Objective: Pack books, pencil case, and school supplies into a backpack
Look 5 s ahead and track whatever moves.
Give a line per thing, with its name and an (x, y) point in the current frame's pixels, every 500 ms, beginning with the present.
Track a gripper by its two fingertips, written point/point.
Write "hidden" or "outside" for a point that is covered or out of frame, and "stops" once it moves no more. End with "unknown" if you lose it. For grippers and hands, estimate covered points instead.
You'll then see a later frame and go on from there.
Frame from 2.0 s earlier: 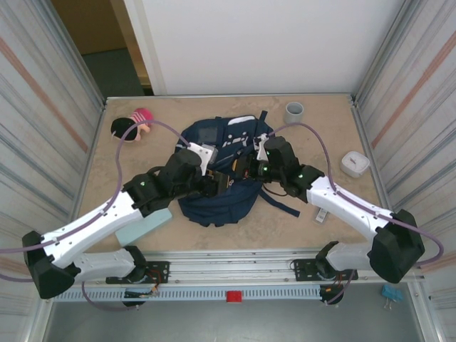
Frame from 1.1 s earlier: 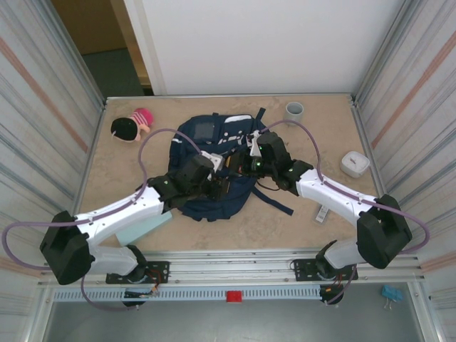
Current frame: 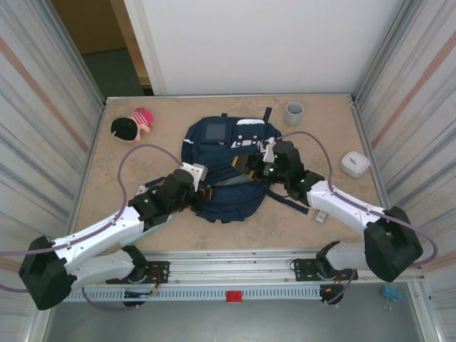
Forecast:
navy blue backpack: (229, 168) (232, 170) (233, 171) (234, 172) (235, 175) (235, 179) (236, 182) (235, 182) (228, 176) (222, 169) (222, 167)
robot's left gripper: (209, 189)/(210, 189) (206, 188)/(206, 188) (211, 190)/(212, 190) (203, 185)/(203, 185) (205, 186)/(205, 186) (199, 182)/(199, 182) (201, 186)/(201, 186) (192, 177)/(193, 177) (172, 167)/(188, 166) (169, 174)/(186, 171) (179, 178)/(196, 174)
robot's right gripper: (234, 161)/(243, 167) (230, 163)/(232, 165) (229, 161)/(239, 167) (233, 168)/(234, 169) (229, 165)/(238, 170) (236, 169)/(238, 170) (235, 171)/(240, 174) (238, 170)/(240, 171) (221, 161)/(222, 162) (206, 160)/(218, 164) (217, 185)/(231, 187)

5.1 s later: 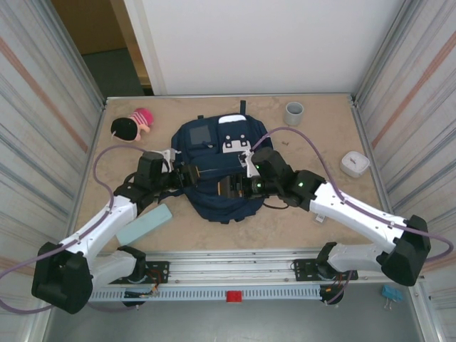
light blue pencil case: (143, 224) (143, 224) (143, 224) (143, 224) (143, 224) (143, 224) (143, 223) (146, 208) (156, 191) (176, 178) (196, 165)
robot's left gripper: (179, 175)/(196, 171) (186, 178)/(201, 174) (181, 177)/(200, 170) (147, 209)/(163, 188) (147, 239)/(156, 214) (147, 238)/(148, 212) (147, 234)/(148, 209) (148, 228)/(149, 212) (158, 190)/(164, 174) (177, 175)/(184, 160) (190, 171)/(197, 154)
robot's right gripper: (220, 185)/(235, 186) (229, 174)/(243, 176) (244, 173)/(259, 175) (238, 165)/(254, 166) (228, 171)/(243, 171) (225, 170)/(241, 170) (225, 170)/(240, 169) (225, 170)/(240, 169) (213, 171)/(224, 170) (203, 180)/(213, 179) (201, 178)/(205, 178)

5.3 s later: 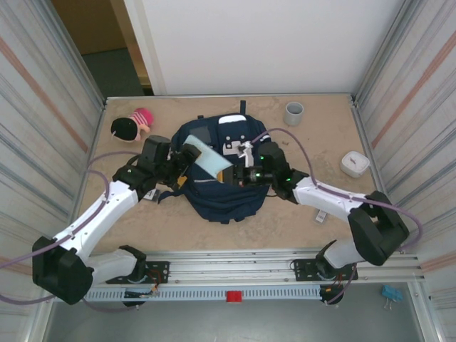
light blue pencil case: (208, 157) (245, 149) (276, 142) (284, 141) (281, 142) (279, 143) (285, 148) (267, 169) (231, 177) (206, 160) (204, 159)
robot's left gripper: (186, 175)/(199, 155) (185, 161)/(209, 162) (213, 166)/(226, 186) (222, 173)/(231, 195) (223, 164)/(232, 187) (224, 170)/(229, 188) (225, 158)/(226, 159) (223, 143)/(223, 143) (223, 141)/(224, 141) (224, 139)/(224, 140) (223, 136)/(223, 137)
robot's right gripper: (218, 174)/(222, 174) (258, 160)/(261, 162) (285, 155)/(287, 159) (288, 157)/(291, 161) (287, 159)/(289, 163) (284, 160)/(286, 163) (291, 160)/(293, 164) (282, 189)/(285, 192) (236, 187)/(239, 190) (213, 168)/(216, 171) (205, 160)/(209, 168)

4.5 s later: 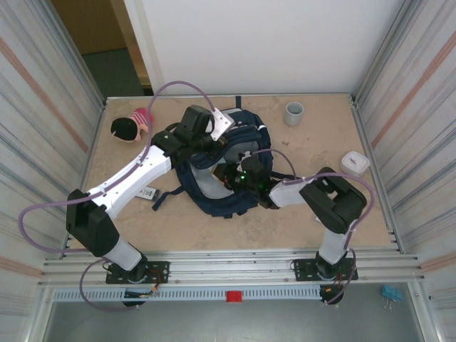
slim white pencil lead box: (324, 209) hidden (324, 209) (324, 209) (324, 209) (324, 209) (323, 209) (315, 200) (268, 177) (242, 168) hidden
robot's right gripper: (214, 168)/(216, 172) (205, 159)/(209, 167) (212, 173)/(220, 184) (260, 168)/(276, 176) (328, 191)/(346, 204) (319, 198)/(335, 210) (317, 203)/(331, 212) (313, 199)/(323, 205) (261, 169)/(271, 171) (234, 166)/(245, 167) (227, 172)/(244, 172)

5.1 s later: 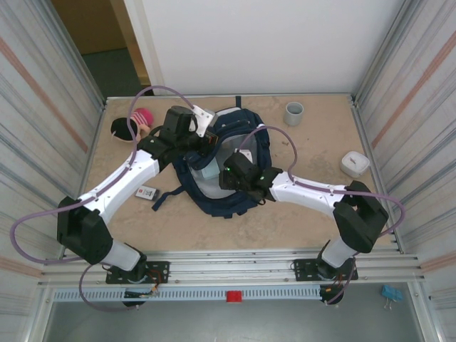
robot's left gripper: (215, 136)/(216, 137) (215, 137)/(215, 137) (213, 135)/(213, 135) (211, 134)/(212, 135) (211, 138)/(212, 138) (214, 161)/(225, 170) (179, 160)/(196, 160) (182, 162)/(198, 159) (181, 150)/(199, 149) (185, 156)/(199, 155) (183, 160)/(198, 163)
robot's right gripper: (226, 175)/(243, 175) (218, 179)/(235, 179) (227, 172)/(237, 172) (226, 159)/(239, 159) (231, 165)/(243, 165) (259, 154)/(272, 156) (248, 164)/(262, 169) (248, 180)/(261, 185) (253, 181)/(265, 188) (256, 177)/(268, 184) (263, 170)/(273, 178)

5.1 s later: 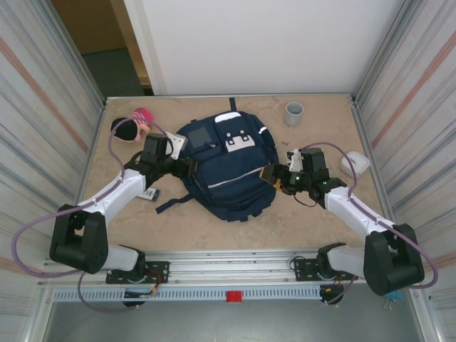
navy blue backpack: (228, 165) (228, 165) (228, 165) (228, 166) (228, 166) (228, 165) (229, 164) (229, 163) (231, 166) (235, 171) (239, 172)
robot's left gripper: (179, 158)/(194, 163) (180, 163)/(189, 175) (188, 174)/(190, 177) (192, 172)/(193, 173) (193, 174)/(194, 175) (194, 174)/(195, 175) (189, 169)/(196, 178) (184, 155)/(194, 166) (188, 160)/(195, 172) (203, 172)/(209, 188) (202, 178)/(212, 195)
robot's right gripper: (262, 173)/(271, 180) (259, 180)/(269, 187) (257, 181)/(268, 187) (248, 186)/(260, 179) (231, 200)/(237, 185) (228, 189)/(231, 181) (228, 180)/(229, 178) (229, 178)/(230, 176) (230, 179)/(230, 177) (246, 181)/(246, 180) (251, 188)/(251, 187)

